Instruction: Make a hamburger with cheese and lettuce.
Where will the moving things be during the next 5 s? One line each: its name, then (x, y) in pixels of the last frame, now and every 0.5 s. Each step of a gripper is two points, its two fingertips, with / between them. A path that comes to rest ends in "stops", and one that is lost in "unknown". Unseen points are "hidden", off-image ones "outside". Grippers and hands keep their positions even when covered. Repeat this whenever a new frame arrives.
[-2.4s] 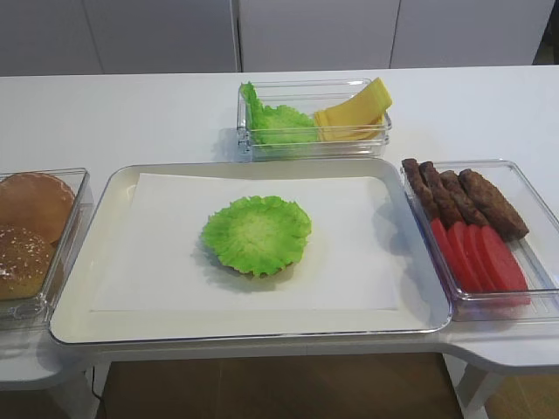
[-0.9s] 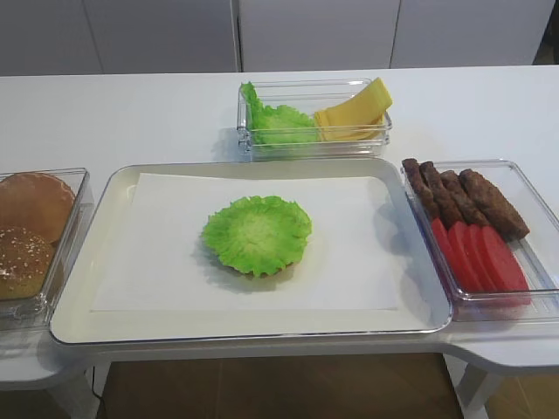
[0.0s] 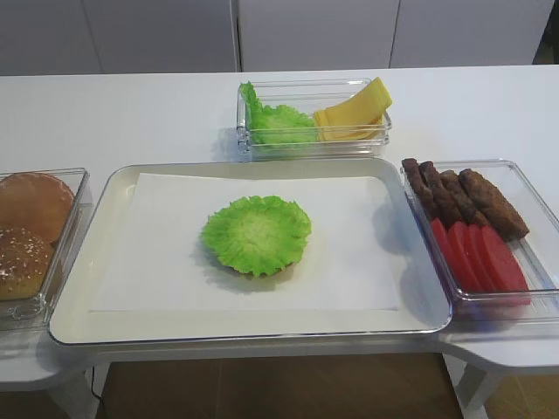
black gripper: outside outside (472, 175)/(521, 173) (447, 217)/(485, 210) (428, 241)/(459, 231) (426, 239)/(452, 230) (427, 237)/(452, 229) (425, 234)/(451, 225) (424, 237)/(449, 229) (428, 236)/(448, 229) (431, 235)/(447, 230)

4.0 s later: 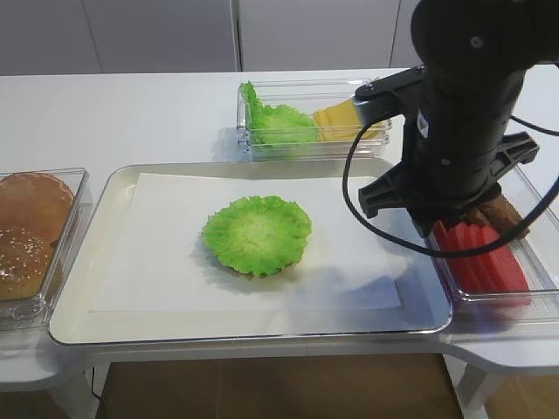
red tomato slice: (451, 256) (452, 256) (453, 256) (454, 256) (456, 253) (460, 236) (459, 187) (423, 138) (347, 167) (285, 192) (283, 195)
black gripper: (424, 237)/(449, 229) (427, 236)/(448, 229) (431, 235)/(447, 230) (435, 235)/(447, 230) (437, 228)/(448, 224) (443, 204)/(455, 200) (444, 152)/(456, 147) (408, 102)/(421, 96) (327, 140)/(339, 134) (261, 172)/(272, 164) (258, 176)/(270, 168)

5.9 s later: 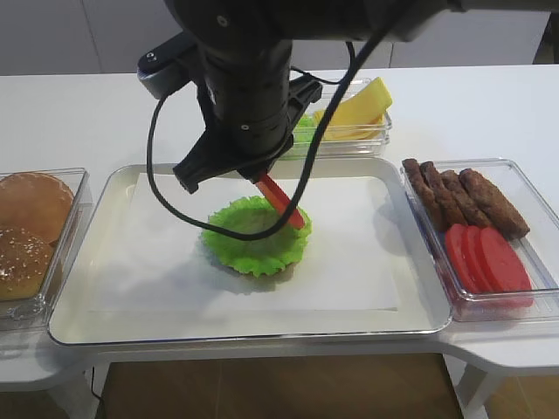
red tomato slice: (279, 200) (279, 202) (282, 193) (282, 187) (281, 195) (282, 200) (281, 202) (282, 206) (282, 210) (275, 219) (266, 230)
black gripper: (254, 182)/(266, 175) (254, 186)/(265, 177) (256, 176)/(268, 168) (256, 171)/(268, 164) (254, 182)/(265, 173) (253, 187)/(264, 179) (251, 191)/(263, 182) (251, 196)/(264, 184) (250, 201)/(265, 186) (245, 207)/(269, 188) (239, 215)/(273, 189)

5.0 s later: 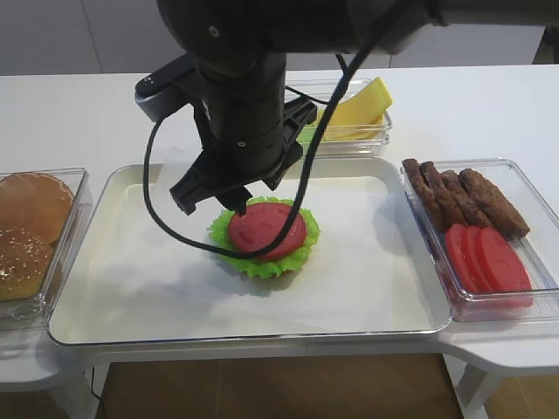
black gripper: (240, 214)/(273, 189) (248, 203)/(293, 176) (322, 146)/(374, 132) (419, 119)/(475, 115) (555, 145)/(557, 140) outside outside outside outside outside outside

